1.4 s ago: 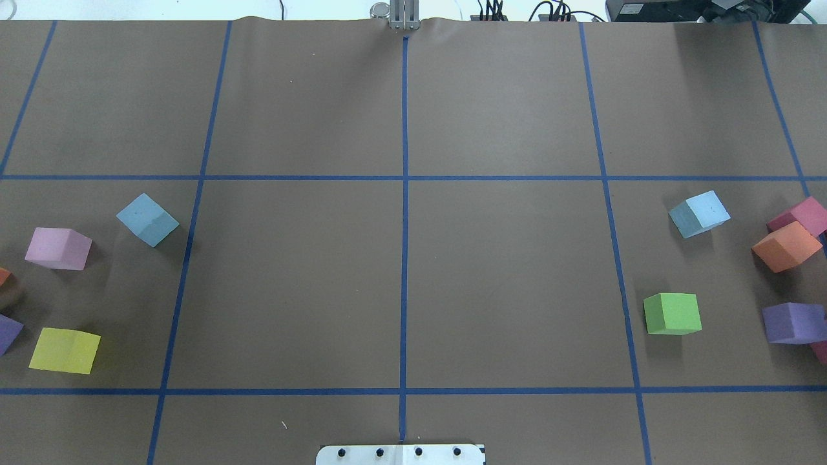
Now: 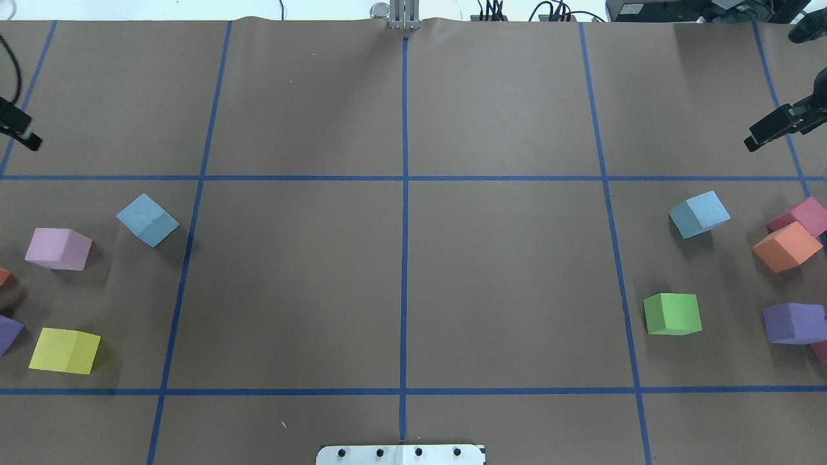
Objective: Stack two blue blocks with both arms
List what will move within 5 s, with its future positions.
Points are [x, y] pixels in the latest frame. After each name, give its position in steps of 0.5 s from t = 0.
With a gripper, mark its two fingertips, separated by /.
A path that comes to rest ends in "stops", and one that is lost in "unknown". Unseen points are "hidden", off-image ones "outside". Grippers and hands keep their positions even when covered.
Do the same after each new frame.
light blue block: [699, 214] [699, 214] [699, 214] [699, 214] [699, 214] [699, 214] [699, 214] [696, 215] [688, 213] [674, 201] [644, 181]
robot's left gripper: outside/[31, 147] [93, 172]/[138, 181] [115, 181]/[158, 194] [119, 181]/[160, 199] [119, 183]/[159, 201] [119, 183]/[159, 202] [120, 184]/[160, 202] [119, 184]/[160, 203] [119, 183]/[157, 204] [127, 192]/[164, 214] [134, 204]/[169, 226]
robot's right gripper: [751, 144]/[799, 128] [742, 155]/[790, 140] [735, 171]/[780, 156] [707, 187]/[749, 174] [695, 199]/[736, 187] [689, 209]/[730, 195] [681, 218]/[720, 205] [675, 220]/[707, 210] [672, 216]/[697, 207] [657, 204]/[684, 196] [630, 181]/[658, 176]

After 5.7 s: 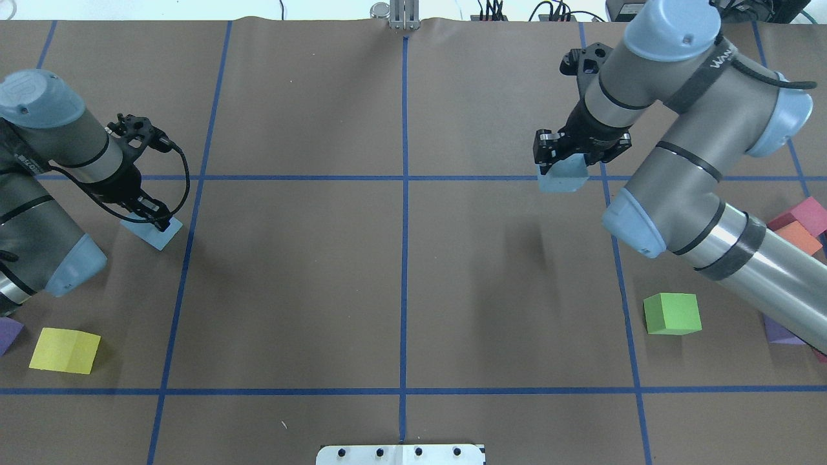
light blue block: [152, 225] [167, 206] [193, 185] [202, 180] [208, 176] [218, 170] [267, 160] [320, 159] [351, 170] [382, 181] [401, 190]
light blue block: [562, 172] [489, 180] [431, 198] [413, 205] [405, 209] stops
robot's left gripper: [139, 213]/[165, 227] [153, 198]/[177, 204] [182, 180]/[209, 179] [194, 173]/[221, 170] [194, 173]/[222, 169] [201, 168]/[228, 165] [249, 154]/[277, 150] [322, 152]/[350, 150] [371, 176]/[398, 174] [382, 183]/[409, 181] [385, 184]/[412, 182]
robot's right gripper: [546, 170]/[577, 169] [471, 175]/[503, 176] [416, 194]/[447, 197] [391, 202]/[420, 205] [389, 209]/[421, 211] [383, 205]/[430, 208] [403, 160]/[451, 164] [497, 112]/[545, 111] [550, 102]/[597, 98] [557, 102]/[604, 98] [558, 102]/[605, 98]

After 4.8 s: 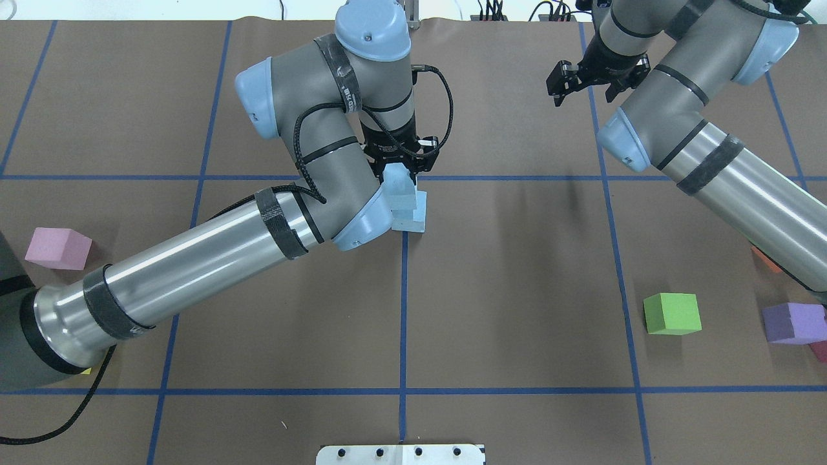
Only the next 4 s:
robot's left gripper: [384, 183]/[410, 181] [388, 189]/[415, 187] [392, 195]/[419, 193] [372, 189]/[420, 185] [354, 180]/[407, 174] [213, 134]/[269, 127] outside/[32, 115] outside outside
robot's right gripper: [558, 102]/[605, 98] [557, 102]/[605, 98] [557, 102]/[605, 97] [577, 98]/[622, 91] [600, 91]/[644, 84] [668, 86]/[714, 84] [804, 115]/outside outside outside

